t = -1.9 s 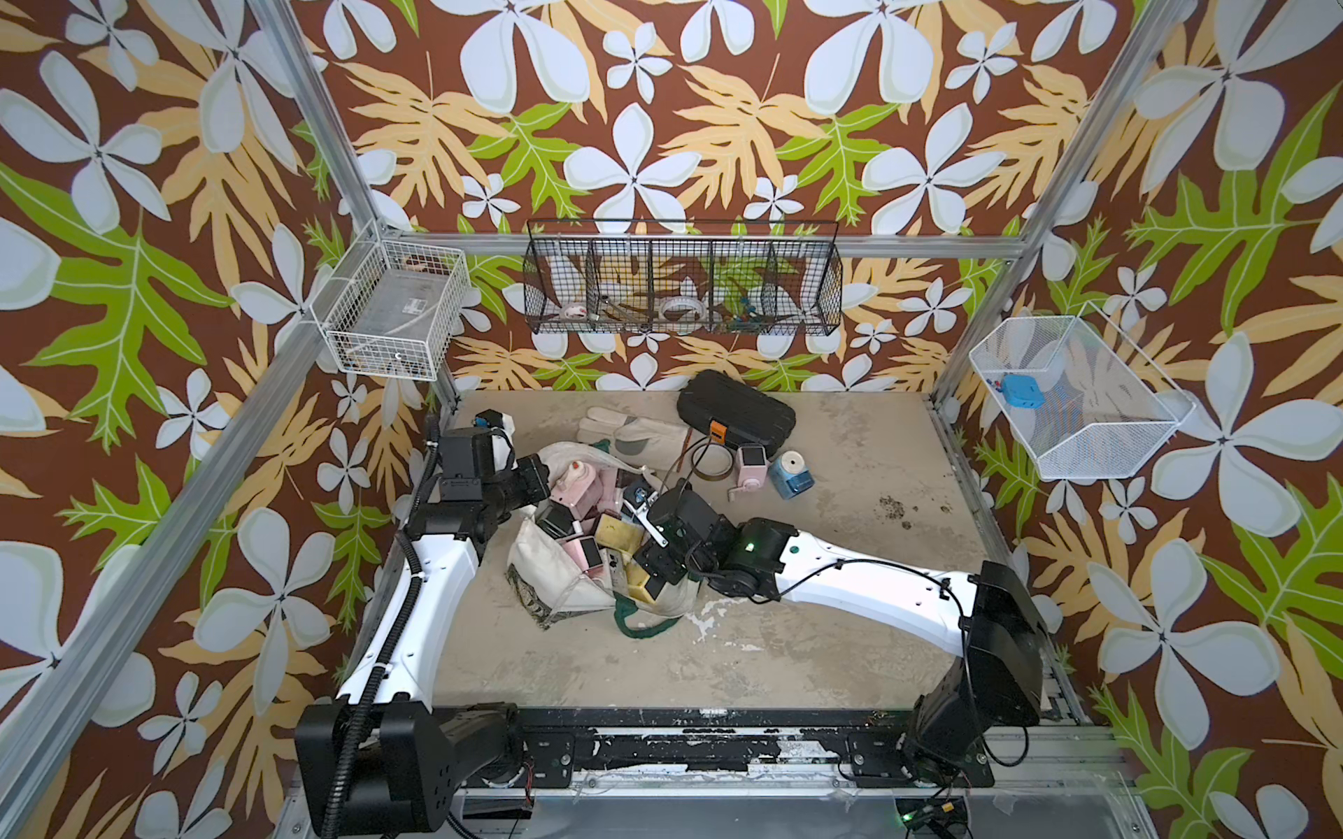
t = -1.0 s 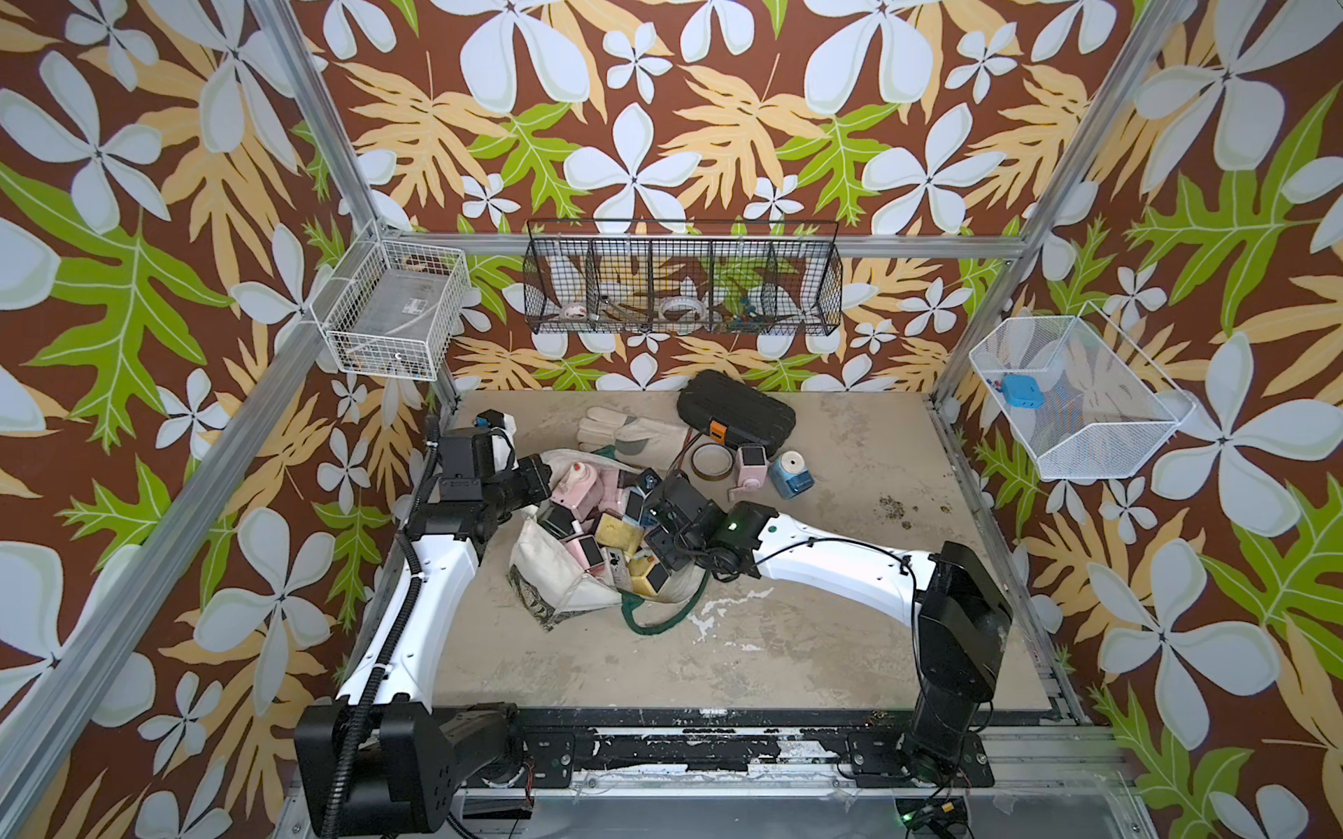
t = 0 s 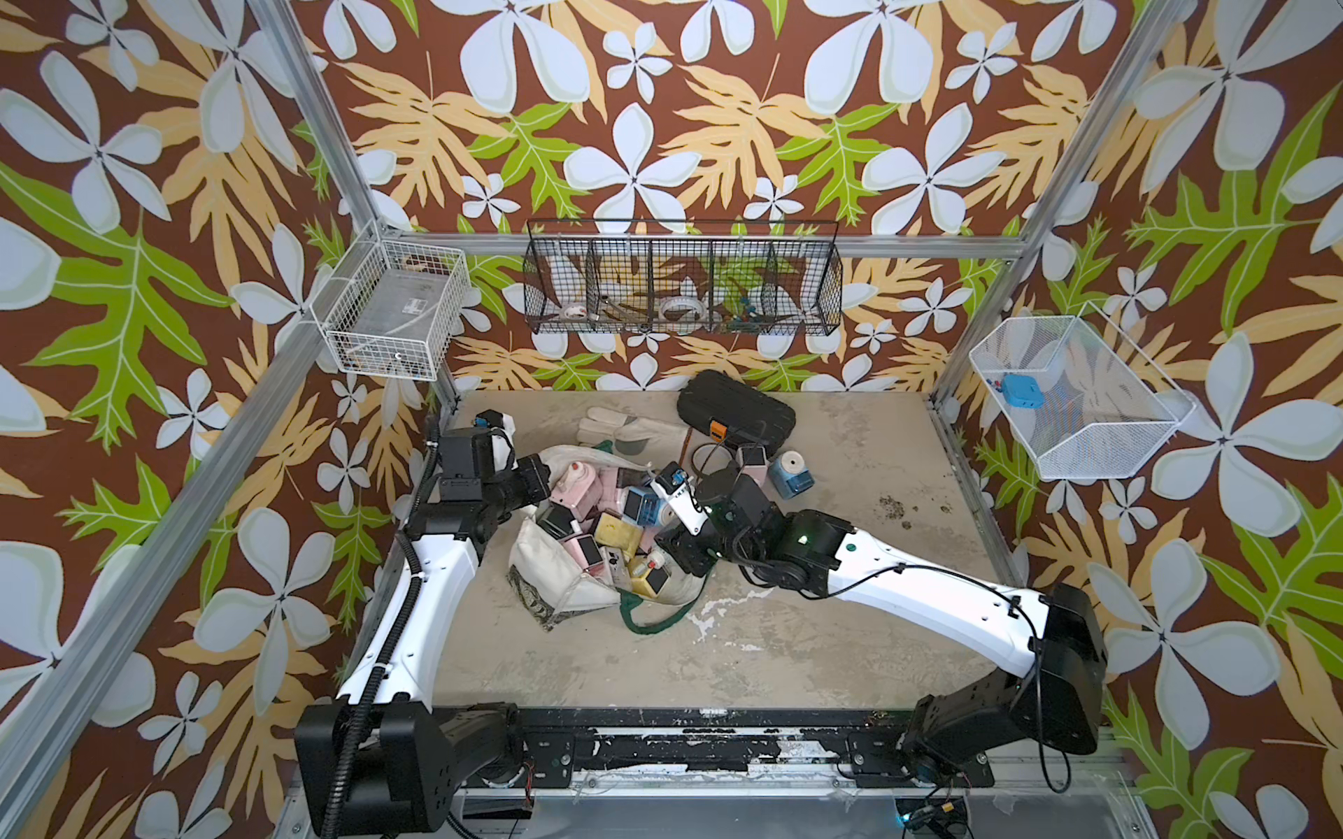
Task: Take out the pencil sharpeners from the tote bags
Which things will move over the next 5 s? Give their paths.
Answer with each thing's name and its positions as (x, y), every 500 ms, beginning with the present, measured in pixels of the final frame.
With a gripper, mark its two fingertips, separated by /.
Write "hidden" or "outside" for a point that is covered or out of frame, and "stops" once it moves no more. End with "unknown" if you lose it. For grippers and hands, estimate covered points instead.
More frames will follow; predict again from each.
pale green pencil sharpener: hidden (719, 497) (789, 466) (837, 462) (835, 461) (823, 465) (816, 462) (818, 465) (823, 471) stops
right gripper: (657, 541)/(676, 516) (713, 505)/(722, 480) (800, 473)/(792, 445) (850, 470)/(841, 445) (848, 469)/(839, 444) (838, 474)/(829, 448) (829, 472)/(820, 445) (834, 479)/(825, 446) (841, 454)/(832, 424) (791, 438)/(802, 405) (676, 522)/(657, 482)

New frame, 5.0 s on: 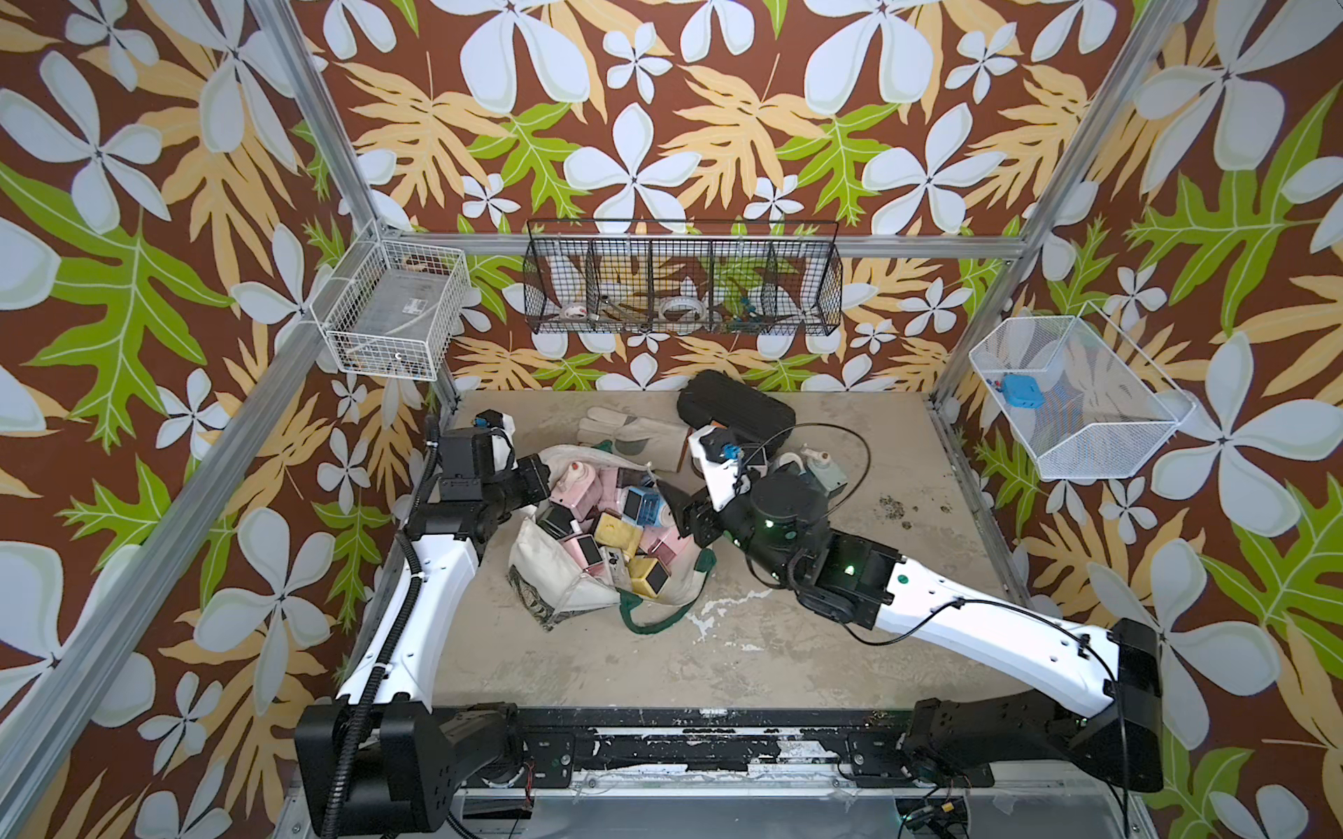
blue pencil sharpener: (651, 508) (651, 508) hidden hidden hidden hidden (636, 497) (648, 485) (710, 455) (821, 417) hidden
right gripper: (676, 522)/(657, 482) (621, 547)/(638, 516) (613, 546)/(630, 513) (616, 530)/(633, 500) (616, 520)/(634, 494) (618, 515)/(636, 490) (626, 512)/(643, 487) (641, 502)/(659, 475) (702, 476)/(717, 448) (811, 443)/(816, 416) (844, 452)/(850, 426)

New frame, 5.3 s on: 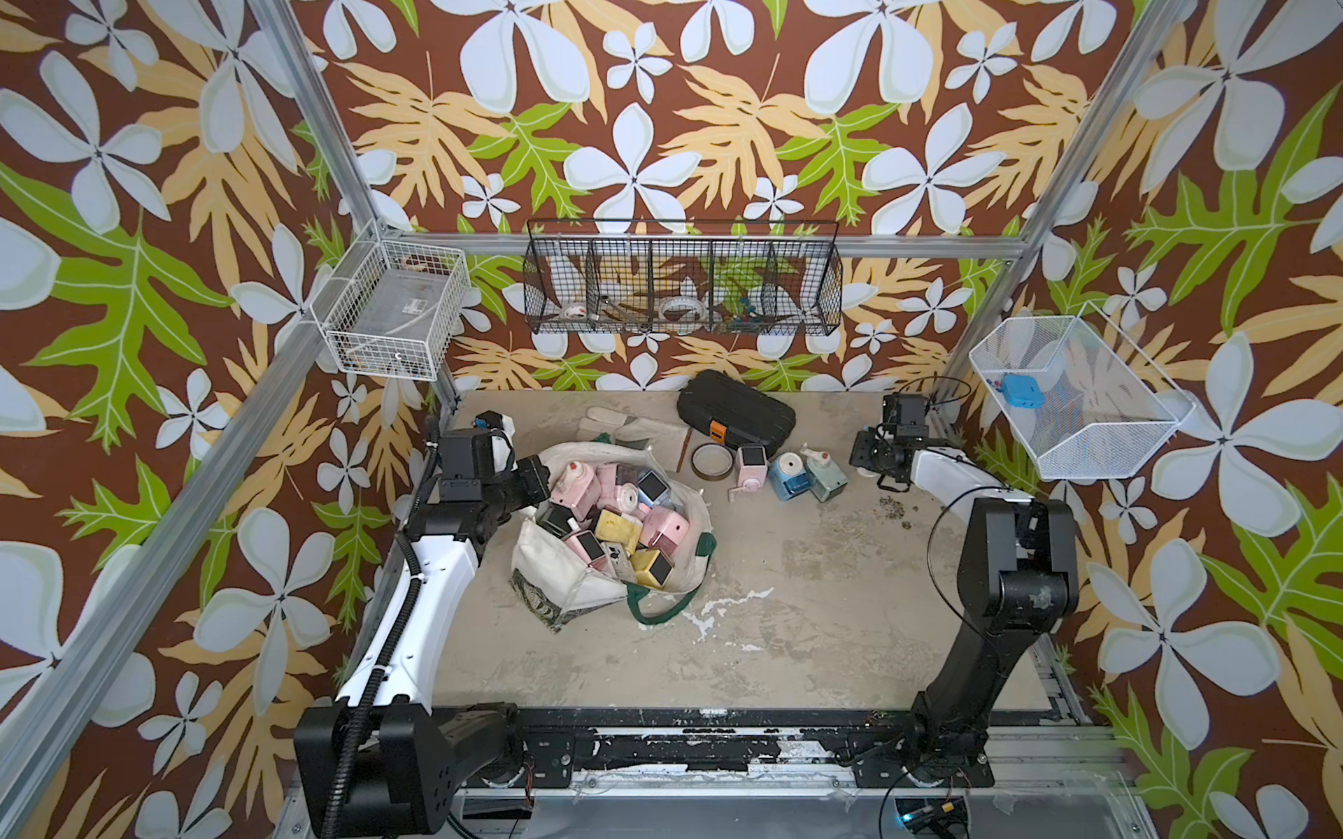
right gripper: (852, 464)/(860, 438) (833, 473)/(841, 448) (824, 476)/(831, 449) (820, 458)/(828, 428) (775, 462)/(777, 431) (683, 519)/(680, 491) (616, 596)/(623, 576) (584, 616)/(597, 596) (574, 597)/(591, 572) (566, 580)/(584, 552) (559, 576)/(575, 544)

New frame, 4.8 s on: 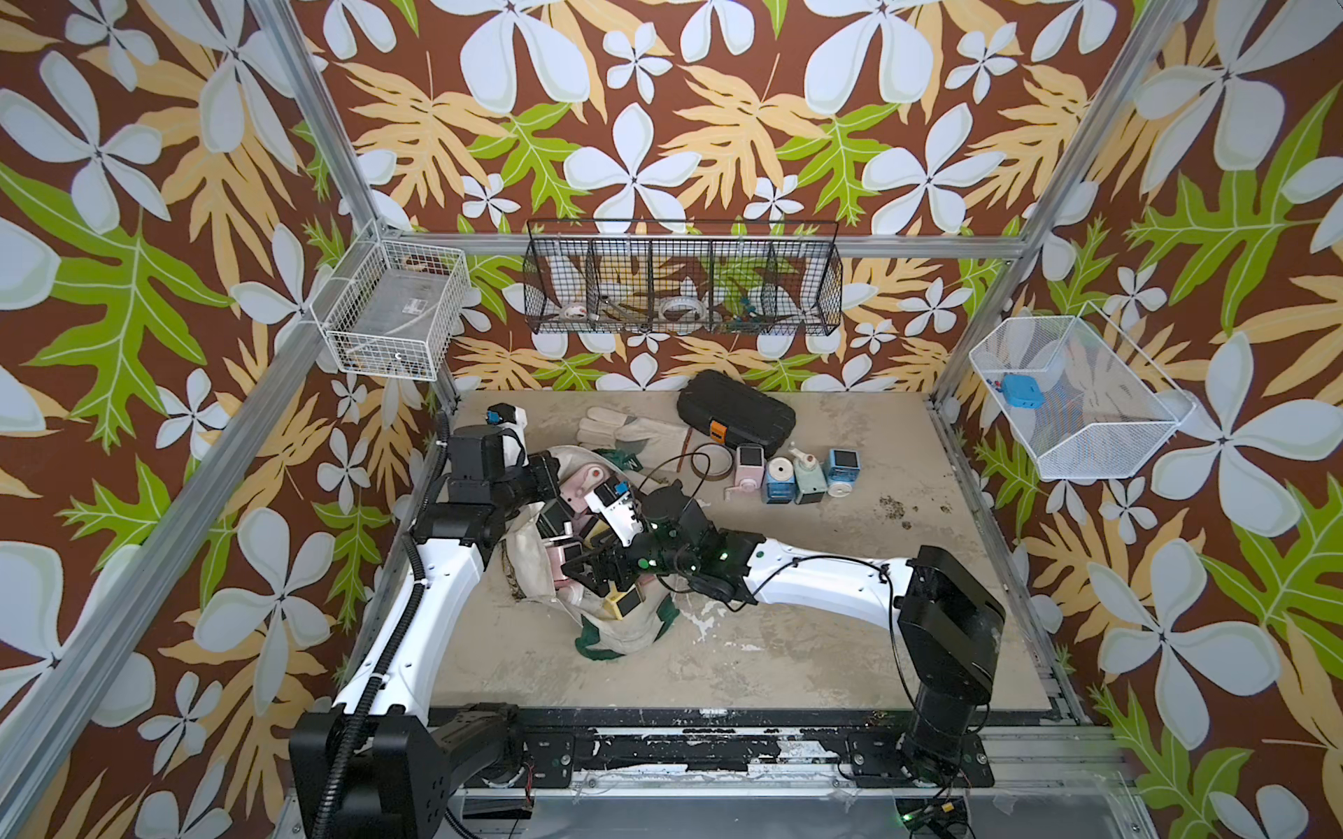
pink pencil sharpener: (567, 562) (567, 563) (567, 564) (576, 559) (611, 533) (774, 445) hidden hidden (865, 476) stops
right gripper: (562, 573)/(579, 543) (555, 578)/(570, 546) (554, 574)/(567, 548) (569, 568)/(587, 545) (613, 547)/(634, 524) (766, 468)/(789, 449) (835, 474)/(839, 451) (865, 472)/(873, 447) (854, 470)/(865, 447) (849, 461)/(858, 435) (844, 452)/(852, 422)

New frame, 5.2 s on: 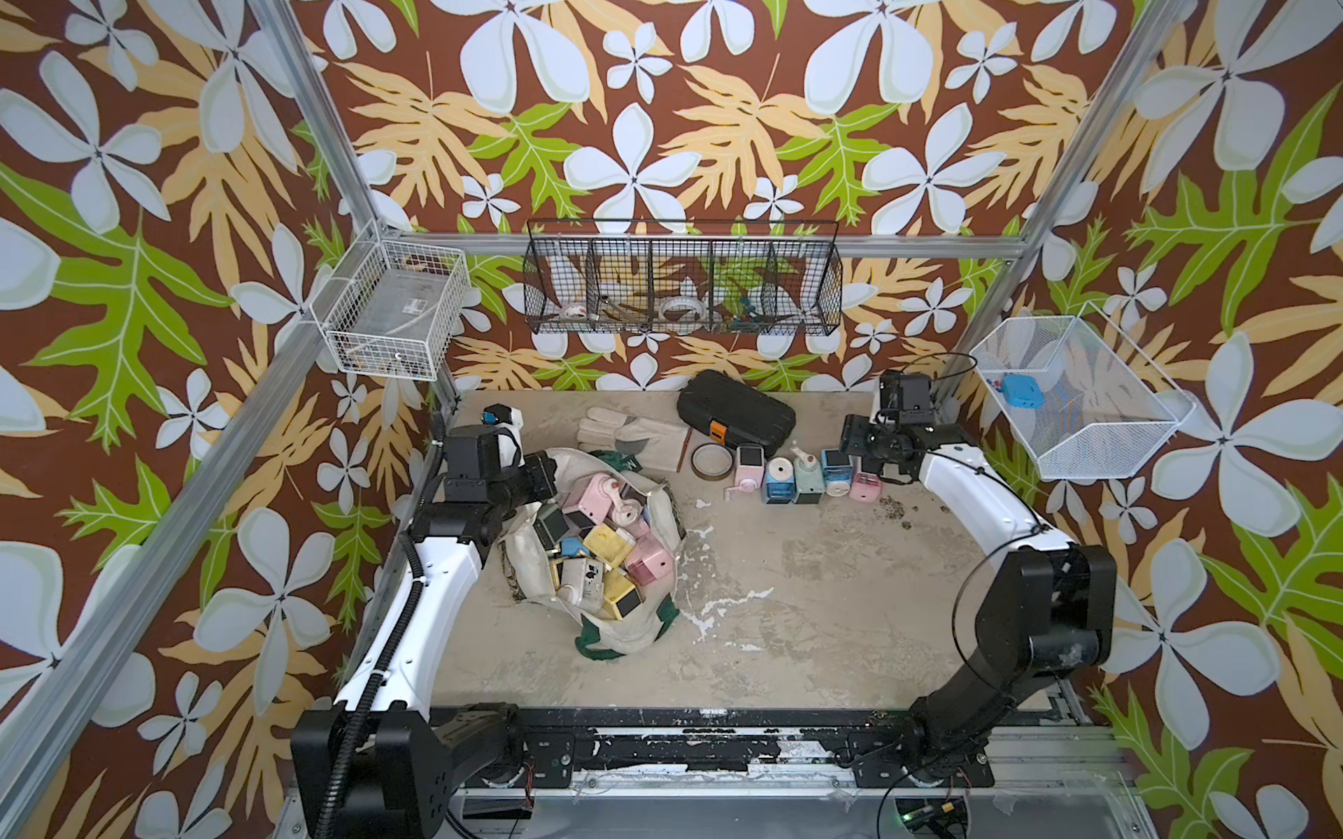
right gripper: (842, 449)/(850, 417) (776, 468)/(794, 442) (696, 516)/(727, 496) (636, 565)/(663, 538) (593, 555)/(618, 529) (571, 542)/(595, 517) (580, 529)/(606, 503) (575, 520)/(603, 493) stops

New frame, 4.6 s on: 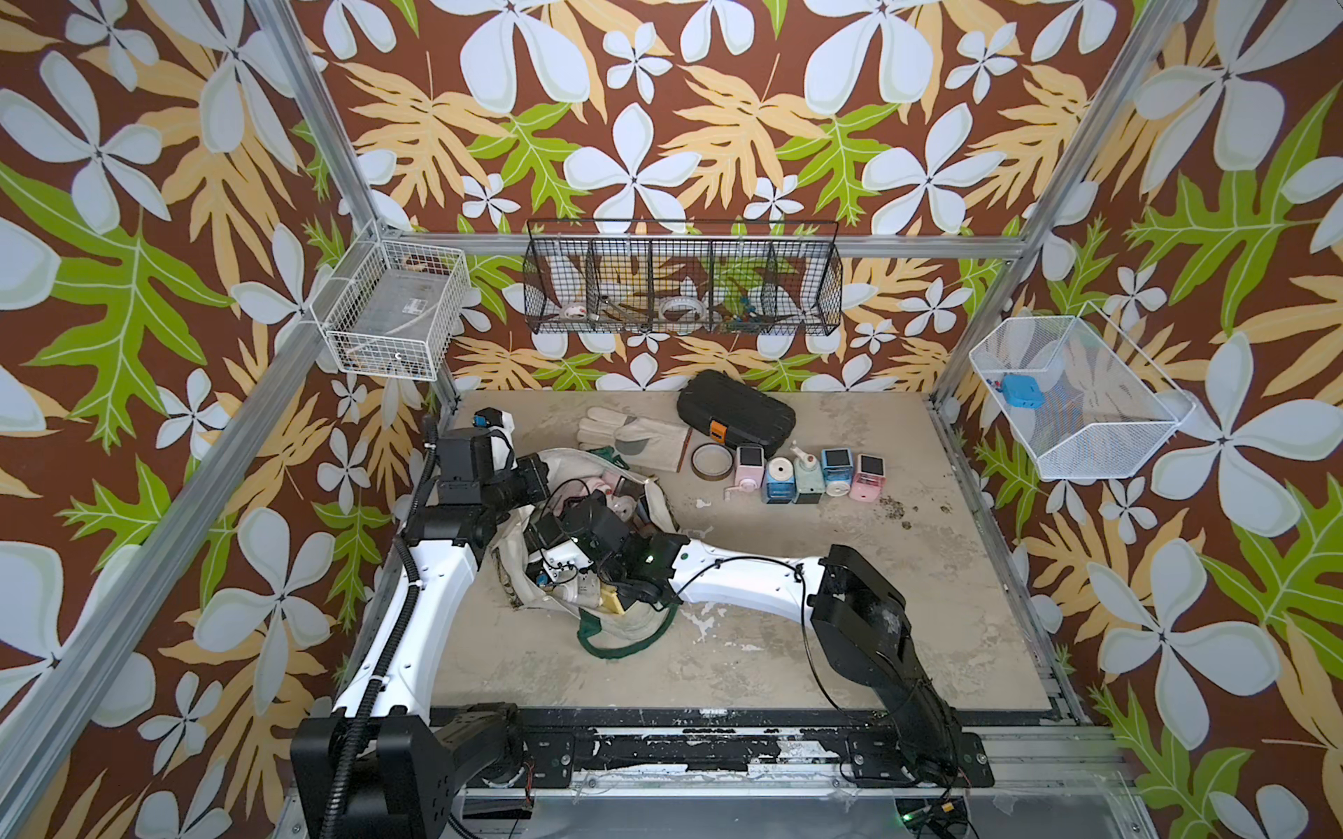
pale pink pencil sharpener: (581, 501) (585, 503) (600, 512) (655, 495) (732, 472) (808, 449) (877, 471) (899, 493) stops
right gripper: (567, 518)/(590, 495) (573, 520)/(596, 497) (585, 522)/(604, 499) (644, 509)/(660, 483) (727, 487)/(733, 461) (810, 466)/(806, 438) (875, 483)/(881, 452) (890, 493)/(904, 464) (882, 490)/(894, 461) (874, 477)/(886, 446) (865, 463)/(878, 431)

